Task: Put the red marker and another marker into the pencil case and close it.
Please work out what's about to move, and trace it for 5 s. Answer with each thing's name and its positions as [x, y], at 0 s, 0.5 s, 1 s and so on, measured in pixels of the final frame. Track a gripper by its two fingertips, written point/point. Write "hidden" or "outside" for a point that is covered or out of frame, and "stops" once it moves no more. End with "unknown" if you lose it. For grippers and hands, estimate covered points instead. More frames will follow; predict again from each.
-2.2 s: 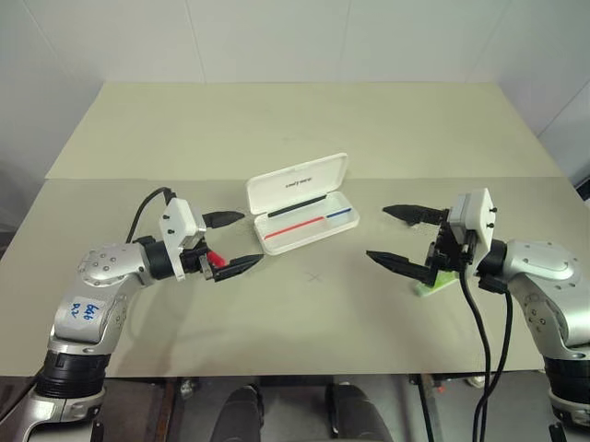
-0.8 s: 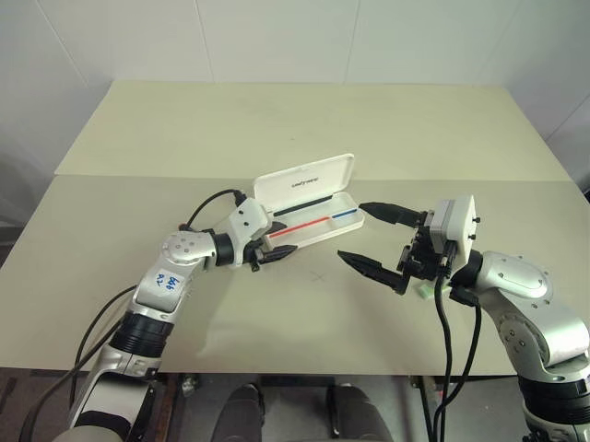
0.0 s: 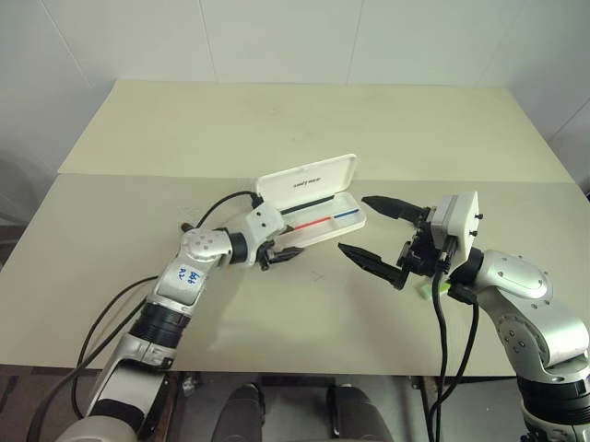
white pencil case: [309, 203] [309, 203] [305, 203] [311, 234] [322, 248] stops
left gripper: [293, 228]/[304, 249] [296, 234]/[306, 252] [295, 242]/[301, 250] [290, 271]/[294, 278] [297, 283]/[299, 291] [290, 273]/[292, 294] [279, 258]/[281, 297] [259, 249]/[264, 301] [205, 250]/[234, 271] [177, 244]/[219, 245] [185, 238]/[220, 236]
right gripper: [361, 199]/[337, 243] [360, 194]/[335, 239] [359, 188]/[333, 235] [383, 223]/[363, 269] [392, 233]/[375, 282] [387, 232]/[371, 281] [380, 232]/[365, 280] [373, 229]/[359, 276] [366, 230]/[354, 279] [360, 229]/[350, 279] [358, 226]/[348, 276]

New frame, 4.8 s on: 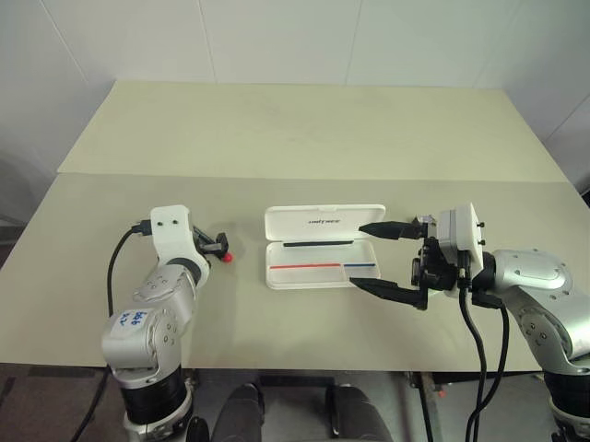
red-capped black marker: [207, 241] [206, 245] [193, 246] [168, 226] [173, 285] [240, 274] [281, 244] [310, 248] [309, 251] [313, 256] [313, 257]
left gripper: [182, 235]/[222, 234] [190, 243]/[216, 239] [185, 237]/[197, 237] [159, 217]/[171, 215] [170, 274]/[182, 281] [242, 268]/[245, 279] [284, 238]/[286, 250] [309, 241]/[310, 254] [312, 245]/[313, 257] [317, 236]/[320, 263] [324, 236]/[324, 274]
right gripper: [359, 228]/[349, 278] [357, 222]/[347, 273] [354, 218]/[343, 268] [349, 219]/[338, 267] [351, 215]/[340, 263] [362, 223]/[351, 275] [376, 231]/[361, 282] [378, 227]/[360, 276] [377, 223]/[358, 272] [374, 222]/[354, 272] [371, 222]/[351, 272]

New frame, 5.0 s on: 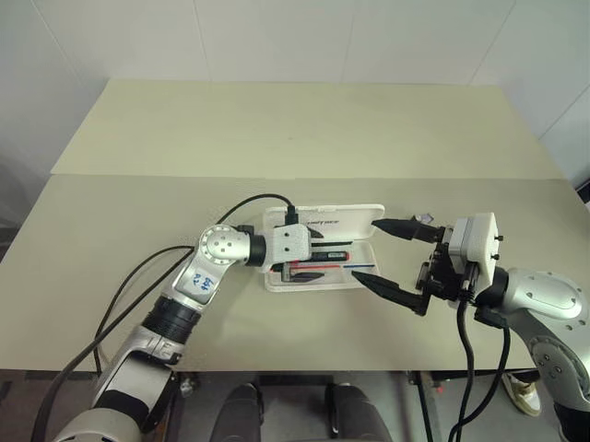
white pencil case: [324, 247] [324, 247] [324, 247] [324, 247] [322, 247] [317, 247] [312, 248] stops
green translucent marker: hidden hidden hidden hidden [442, 279] [440, 276] [439, 274] [439, 273] [442, 268] [427, 238] [403, 207]
small grey and white eraser: [422, 220] [422, 220] [422, 220] [422, 220] [421, 220] [417, 218] [412, 216] [410, 215] [410, 215] [410, 215] hidden
left gripper: [324, 236]/[324, 274] [328, 239]/[330, 280] [317, 242]/[321, 291] [324, 237]/[328, 288] [325, 243]/[329, 295] [322, 244]/[326, 295] [319, 244]/[323, 295] [317, 244]/[320, 294] [317, 240]/[320, 290] [312, 237]/[316, 287] [298, 241]/[302, 291]
right gripper: [371, 222]/[351, 272] [370, 218]/[349, 267] [377, 231]/[364, 272] [397, 248]/[419, 281] [427, 253]/[456, 284] [425, 258]/[455, 285] [423, 263]/[454, 286] [424, 268]/[447, 284] [429, 269]/[444, 278] [416, 246]/[428, 254] [396, 215]/[401, 224]

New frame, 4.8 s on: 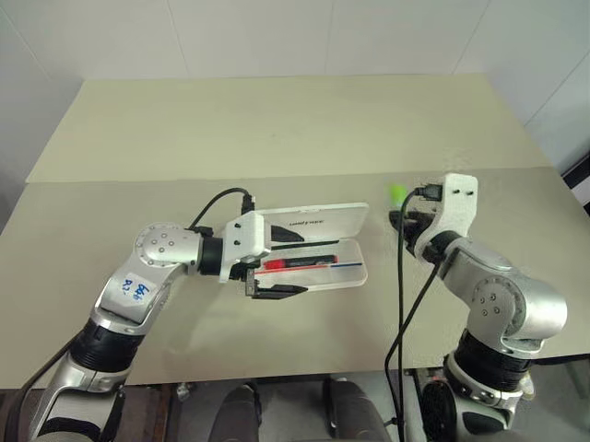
green translucent marker: [402, 204] [405, 210] [411, 212] [400, 228] [352, 273] [314, 273] [292, 280] [289, 275] stops
left gripper: [305, 239]/[309, 289] [287, 244]/[292, 293] [271, 249]/[276, 297] [263, 251]/[268, 298] [257, 250]/[263, 298] [249, 257]/[254, 304] [249, 257]/[254, 305] [249, 257]/[254, 305] [250, 256]/[256, 304] [254, 256]/[260, 303] [268, 246]/[275, 294]
right gripper: [390, 215]/[402, 224] [405, 215]/[401, 223] [420, 215]/[405, 223] [410, 231]/[395, 242] [359, 267]/[352, 286] [313, 262]/[314, 284] [288, 270]/[291, 290] [284, 264]/[287, 284] [284, 258]/[289, 284] [323, 259]/[326, 300] [381, 217]/[379, 262]

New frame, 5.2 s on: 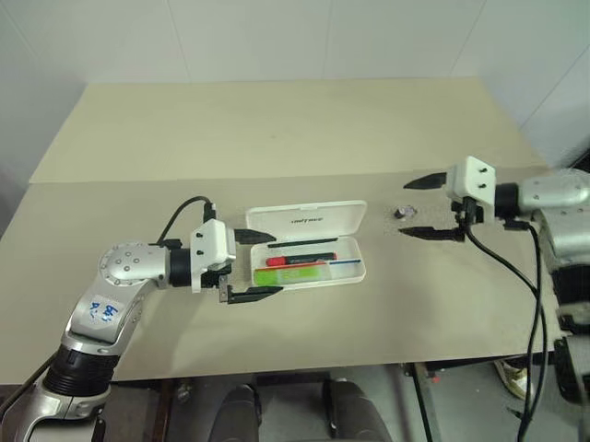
small grey and white eraser: [404, 212] [404, 212] [404, 212] [404, 212] [404, 213] [405, 215] [410, 224] [404, 222] [353, 265] [340, 266] [341, 267]
left gripper: [277, 239]/[283, 287] [281, 233]/[292, 280] [282, 230]/[294, 277] [282, 229]/[295, 277] [280, 230]/[294, 278] [279, 230]/[293, 279] [281, 231]/[294, 280] [285, 235]/[296, 284] [281, 239]/[289, 287] [276, 243]/[285, 292] [274, 244]/[284, 293]
right gripper: [403, 187]/[398, 230] [388, 189]/[388, 228] [397, 191]/[396, 224] [400, 196]/[399, 222] [401, 203]/[400, 221] [402, 210]/[401, 220] [406, 218]/[405, 226] [399, 216]/[398, 222] [350, 259]/[348, 265] [338, 260]/[336, 266] [338, 261]/[338, 269]

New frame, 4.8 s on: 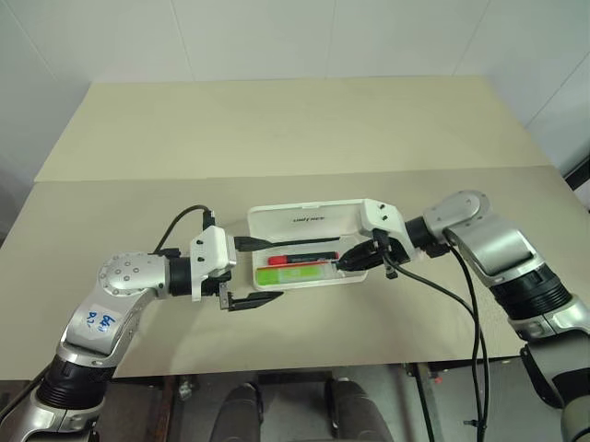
white pencil case: [309, 245] [309, 245] [309, 245] [309, 245] [309, 245] [309, 245] [309, 245] [309, 246] [310, 248] [312, 256] [313, 262]
small grey and white eraser: [339, 266] [344, 267] [347, 268] [349, 268] [349, 268] [351, 268] [351, 268] [351, 268] [351, 268] [351, 268] hidden
left gripper: [274, 244]/[284, 293] [274, 244]/[285, 292] [274, 244]/[285, 292] [266, 243]/[277, 291] [255, 234]/[265, 278] [242, 226]/[248, 252] [222, 207]/[226, 219] [227, 206]/[230, 210] [247, 213]/[248, 218] [258, 229]/[259, 234] [274, 251]/[275, 256]
right gripper: [337, 262]/[336, 268] [340, 260]/[340, 271] [338, 256]/[339, 270] [360, 242]/[359, 272] [381, 231]/[373, 280] [378, 228]/[369, 283] [368, 238]/[362, 291] [360, 238]/[356, 291] [356, 237]/[351, 288] stops

